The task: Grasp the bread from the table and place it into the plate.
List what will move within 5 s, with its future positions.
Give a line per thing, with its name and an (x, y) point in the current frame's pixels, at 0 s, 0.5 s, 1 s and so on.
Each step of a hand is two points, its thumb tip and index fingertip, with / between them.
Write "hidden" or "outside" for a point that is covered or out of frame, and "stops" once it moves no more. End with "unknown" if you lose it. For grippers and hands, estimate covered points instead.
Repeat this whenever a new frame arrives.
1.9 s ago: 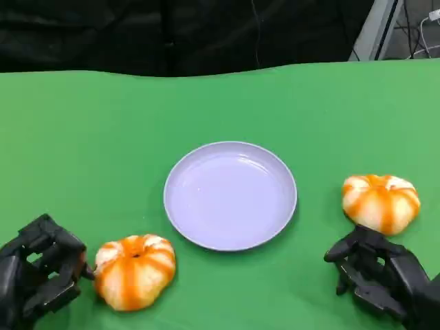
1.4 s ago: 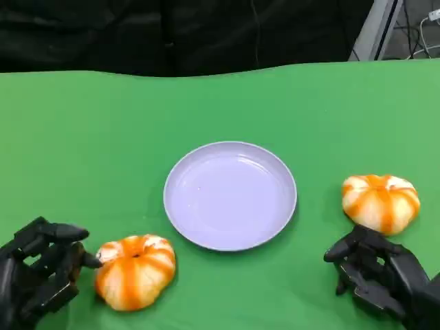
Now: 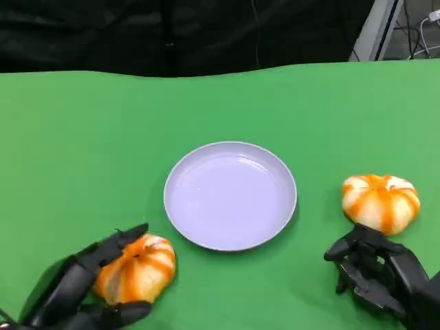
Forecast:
orange-striped round bread: (135, 272) (135, 271) (136, 270) (136, 268) (135, 267) (131, 265) (128, 255) (126, 242) (125, 229) (150, 214) (181, 199)
left robot hand: (148, 307)/(146, 227) (146, 304)/(152, 230) (144, 300)/(157, 232) (142, 297)/(162, 235) (142, 296)/(162, 238) (141, 292)/(157, 246) (140, 282)/(152, 242) (138, 269)/(150, 227) (136, 256)/(147, 213) (160, 241)/(171, 200) (190, 225)/(202, 187)
right robot hand: (339, 291)/(326, 257) (338, 291)/(325, 257) (338, 291)/(325, 257) (338, 290)/(324, 257) (338, 290)/(324, 257) (338, 290)/(324, 257) (337, 290)/(324, 257) (337, 290)/(324, 257) (337, 290)/(323, 257) (334, 289)/(320, 257) (330, 288)/(316, 257)

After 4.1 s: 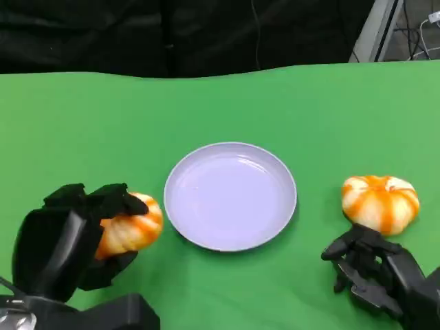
orange-striped round bread: (124, 226) (156, 211) (187, 196) (216, 184) (227, 190) (231, 196) (229, 214) stops
left robot hand: (135, 253)/(146, 210) (166, 238)/(177, 197) (196, 222)/(208, 184) (222, 210)/(236, 174) (232, 213)/(248, 178) (238, 213)/(253, 172) (246, 200)/(248, 144) (236, 183)/(243, 131) (200, 153)/(195, 117) (169, 167)/(150, 136) (138, 197)/(111, 168)
right robot hand: (337, 290)/(323, 257) (333, 289)/(319, 257) (329, 288)/(315, 257) (325, 287)/(311, 256) (324, 287)/(310, 255) (324, 287)/(311, 254) (324, 287)/(311, 254) (324, 287)/(311, 254) (325, 286)/(312, 254) (328, 286)/(314, 254) (329, 288)/(316, 256)

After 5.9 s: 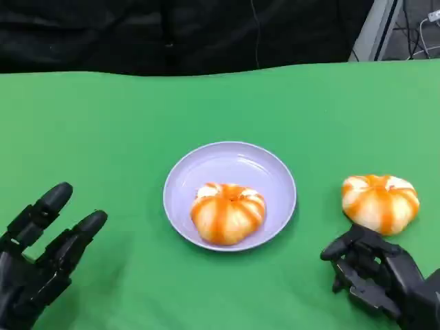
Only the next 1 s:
left robot hand: (104, 214)/(69, 185) (81, 237)/(73, 211) (57, 259)/(77, 237)

